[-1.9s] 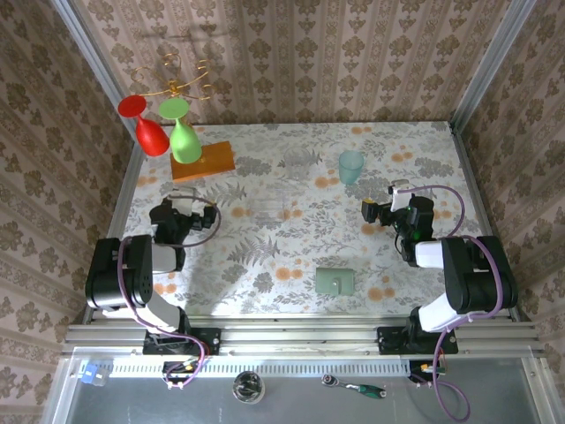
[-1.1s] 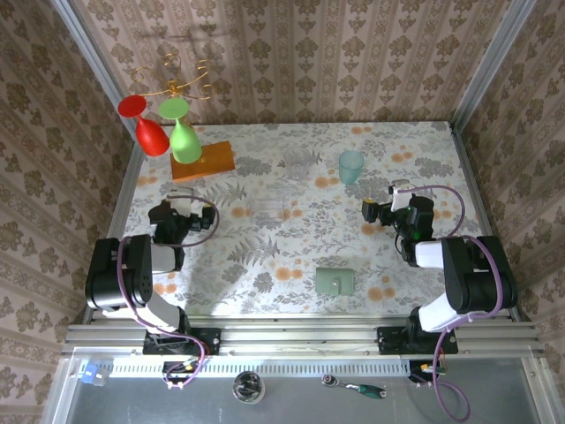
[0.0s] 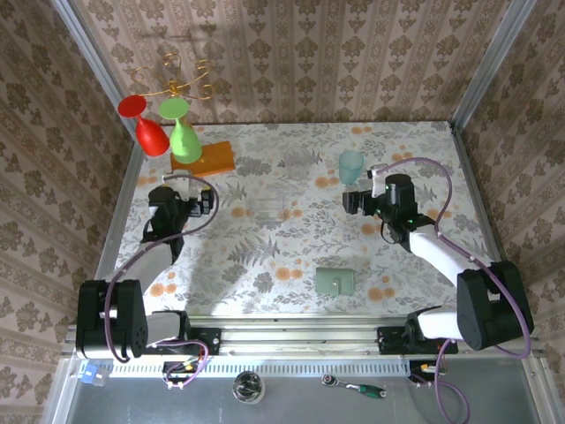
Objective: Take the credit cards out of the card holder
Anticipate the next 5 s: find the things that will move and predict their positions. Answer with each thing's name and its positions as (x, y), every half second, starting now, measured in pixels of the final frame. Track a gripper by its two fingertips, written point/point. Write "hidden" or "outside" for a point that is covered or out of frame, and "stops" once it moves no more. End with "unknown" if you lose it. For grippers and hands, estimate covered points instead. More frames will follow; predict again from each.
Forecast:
clear plastic tray: (270, 208) (271, 207) (272, 207) (276, 205) (283, 200) (291, 196) stops
robot's left gripper: (174, 186)/(206, 188) (204, 197)/(226, 191) (242, 207)/(258, 198) (260, 201)/(273, 192) (270, 197)/(281, 189) (275, 191)/(286, 183) (280, 189)/(290, 181) (270, 195)/(279, 185) (258, 190)/(269, 183) (242, 184)/(257, 181) (233, 193)/(252, 192)
robot's right gripper: (347, 193)/(376, 187) (331, 202)/(354, 206) (299, 207)/(317, 213) (290, 204)/(303, 208) (291, 199)/(304, 204) (298, 191)/(309, 197) (301, 190)/(313, 196) (306, 194)/(320, 200) (319, 222)/(337, 227) (322, 286)/(342, 289) (319, 293)/(343, 299)

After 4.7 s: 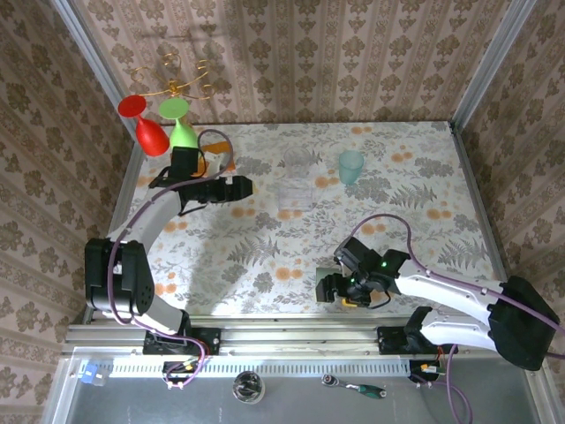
green card holder: (335, 281) (332, 279) (324, 273) (316, 269) (310, 264) (307, 262) (304, 255) (302, 250) stops
robot's left gripper: (238, 192)/(255, 189) (233, 193)/(251, 192) (230, 194)/(249, 193) (226, 192)/(246, 190) (225, 191)/(245, 189) (225, 190)/(243, 187) (224, 190)/(242, 187) (227, 198)/(245, 193) (252, 211)/(269, 207) (274, 219)/(274, 219) (285, 227)/(285, 226)
robot's right gripper: (320, 299)/(343, 302) (318, 289)/(343, 295) (311, 269)/(339, 276) (304, 260)/(331, 265) (295, 251)/(322, 254) (295, 251)/(318, 251) (291, 241)/(314, 241) (288, 237)/(312, 238) (295, 236)/(318, 237) (299, 241)/(321, 241) (304, 244)/(316, 244)

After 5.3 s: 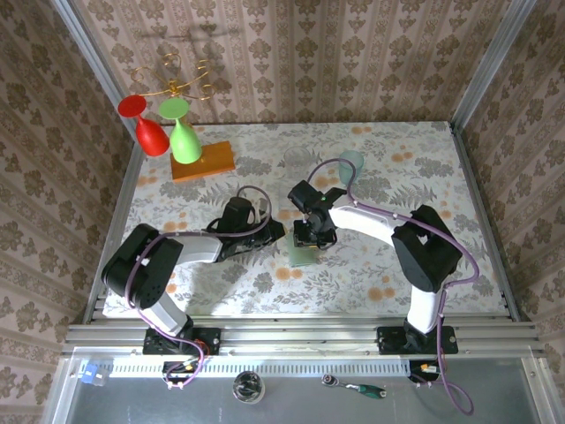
robot's left gripper: (286, 232)/(287, 231) (287, 237)/(288, 237) (291, 241)/(291, 241) (294, 244)/(294, 244) (294, 246)/(294, 245) (294, 247)/(294, 247) (295, 247)/(295, 246) (295, 247)/(295, 247) (294, 246)/(294, 246) (293, 246)/(295, 244) (291, 243)/(295, 240)
robot's right gripper: (300, 244)/(310, 244) (300, 245)/(309, 244) (301, 247)/(308, 246) (302, 247)/(305, 246) (304, 246)/(305, 246) (307, 245)/(308, 245) (309, 244)/(310, 244) (322, 240)/(323, 239) (320, 242)/(323, 242) (316, 245)/(323, 245) (314, 245)/(320, 245)

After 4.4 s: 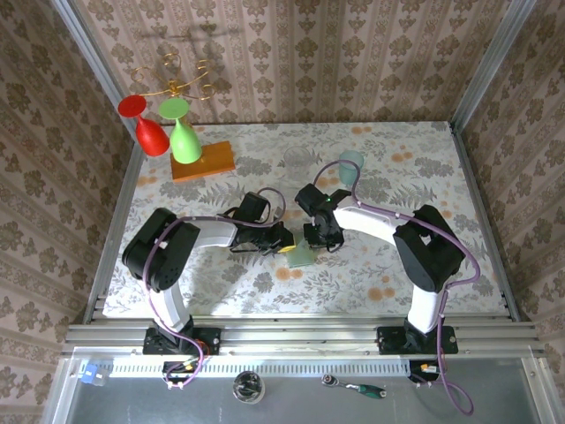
green card holder: (300, 250) (300, 249) (300, 249) (299, 249) (298, 248) (298, 248) (299, 248) (302, 245) (297, 240) (290, 236) (287, 236)
robot's left gripper: (293, 246)/(295, 245) (291, 244)/(296, 241) (290, 241)/(294, 238) (289, 241)/(294, 238) (289, 240)/(293, 237) (289, 240)/(293, 237) (274, 222)/(278, 219) (270, 210)/(276, 209) (257, 213)/(261, 211) (255, 216)/(260, 215) (265, 221)/(267, 221)
robot's right gripper: (315, 245)/(322, 245) (314, 245)/(321, 245) (313, 243)/(318, 244) (313, 245)/(318, 245) (314, 247)/(317, 247) (312, 247)/(314, 248) (315, 246)/(317, 246) (317, 242)/(319, 242) (310, 234)/(312, 235) (293, 227)/(294, 227) (300, 227)/(302, 228)

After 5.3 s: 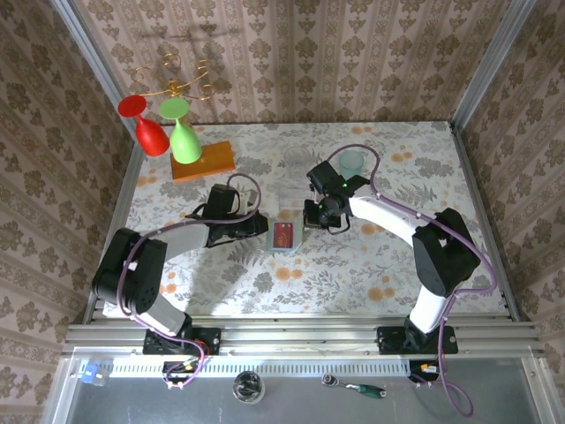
green card holder: (286, 235) (289, 236) (292, 237) (293, 237) (294, 237) (294, 237) (294, 240) (293, 241) (296, 242) stops
robot's left gripper: (269, 226)/(270, 226) (275, 232)/(275, 232) (273, 233)/(274, 233) (270, 238)/(271, 238) (270, 239)/(270, 239) (270, 240)/(270, 239) (267, 243)/(267, 242) (263, 246)/(263, 246) (272, 236)/(272, 236) (274, 239)/(275, 239) (276, 242)/(276, 242)
robot's right gripper: (308, 224)/(309, 225) (320, 230)/(321, 230) (322, 235)/(324, 235) (321, 233)/(332, 234) (329, 230)/(345, 230) (336, 234)/(348, 233) (335, 238)/(343, 237) (336, 244)/(345, 243) stops

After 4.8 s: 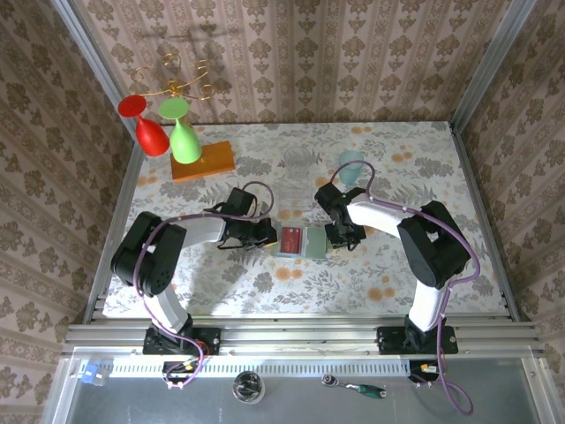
robot's left gripper: (277, 240)/(277, 240) (273, 243)/(273, 243) (265, 246)/(266, 246) (266, 246)/(266, 246) (264, 245)/(265, 245) (267, 234)/(268, 234) (276, 239)/(277, 238) stops
robot's right gripper: (340, 244)/(349, 242) (339, 243)/(348, 241) (331, 243)/(340, 241) (334, 243)/(343, 241) (335, 241)/(344, 238) (323, 231)/(333, 230) (297, 235)/(306, 236) (287, 237)/(296, 240) stops

